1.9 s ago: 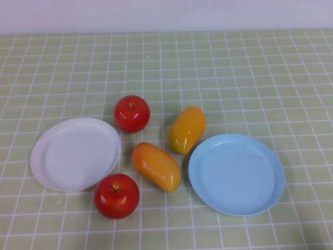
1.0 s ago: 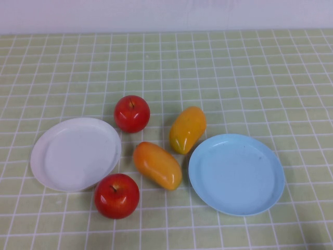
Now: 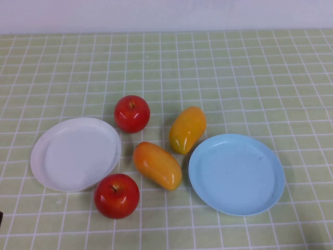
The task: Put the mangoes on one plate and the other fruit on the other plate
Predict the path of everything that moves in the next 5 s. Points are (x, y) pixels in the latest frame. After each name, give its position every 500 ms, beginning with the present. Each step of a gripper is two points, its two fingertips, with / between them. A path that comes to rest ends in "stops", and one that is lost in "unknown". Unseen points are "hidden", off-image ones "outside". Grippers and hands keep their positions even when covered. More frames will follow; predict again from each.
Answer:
red apple: (117, 196) (117, 196) (117, 196) (117, 196) (117, 196) (117, 196) (116, 196) (119, 183) (114, 161) (92, 152) (70, 144)
robot's left gripper: outside (24, 205)/(24, 205) (94, 174)/(94, 174) (121, 154)/(127, 157) (104, 165)/(135, 183) (98, 176)/(124, 199) (106, 177)/(128, 202) (106, 182)/(127, 202) (92, 132)/(117, 150) (43, 144)/(72, 149) (42, 138)/(74, 143)

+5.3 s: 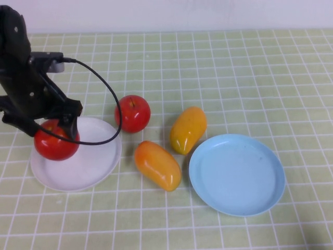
red apple: (57, 139) (58, 134) (60, 130) (59, 130) (68, 130) (71, 139) (80, 138) (103, 140) stops
robot's left gripper: (38, 133)/(72, 135) (34, 125)/(69, 127) (40, 125)/(75, 124) (40, 125)/(74, 124) (48, 125)/(82, 125) (52, 135)/(85, 134) (65, 135)/(97, 131) (50, 128)/(82, 121) (109, 82)/(135, 93) (123, 89)/(144, 105) (125, 97)/(145, 113)

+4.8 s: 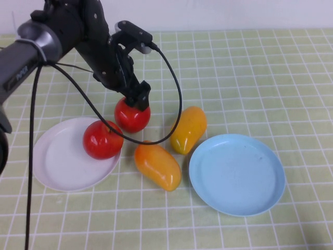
red apple: (132, 114) (132, 114) (134, 101) (69, 70) (48, 126) (59, 155) (67, 165) (66, 165) (64, 163) (61, 163) (59, 163)
robot's left gripper: (124, 90)/(144, 107) (125, 98)/(145, 114) (127, 85)/(144, 97) (52, 26)/(82, 40) (26, 126)/(58, 132) (43, 133)/(71, 137) (35, 124)/(71, 130) outside outside outside outside

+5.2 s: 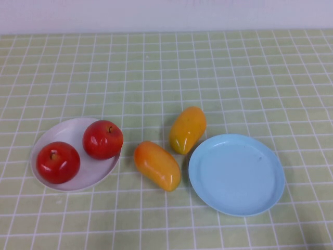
orange mango: (158, 165) (158, 165) (158, 165) (158, 165) (158, 165) (158, 165) (157, 165) (156, 166) (156, 167) (162, 156) (186, 142)
robot's right gripper: outside outside outside outside outside (327, 176)/(327, 176) (212, 164)/(216, 162) (141, 168)/(164, 150) (140, 172)/(160, 153) (141, 170)/(160, 153) (179, 131)/(206, 120)

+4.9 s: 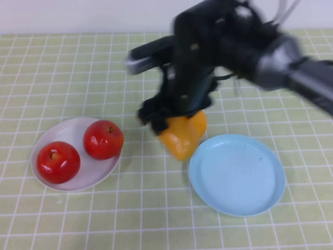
orange mango: (176, 133) (228, 177) (222, 182) (221, 178) (220, 180) (221, 181) (222, 181) (222, 181) (222, 181) (219, 184) (220, 184)
yellow-orange mango: (188, 130) (188, 130) (188, 130) (188, 130) (189, 130) (191, 129) (202, 132) (228, 140) (253, 148) (259, 173) (263, 169)
robot's right gripper: (157, 129)/(184, 116) (212, 169)/(240, 163) (205, 171)/(240, 165) (192, 131)/(230, 131) (171, 114)/(205, 118) (173, 124)/(205, 129) (176, 132)/(201, 134) (189, 104)/(214, 97) (240, 163)/(263, 150) (240, 176)/(269, 160) (252, 141)/(267, 134)

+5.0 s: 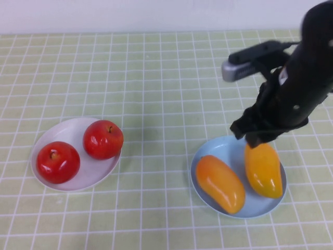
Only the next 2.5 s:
robot's right gripper: (252, 141)/(267, 134) (291, 148)/(291, 148) (290, 168)/(290, 168) outside outside outside

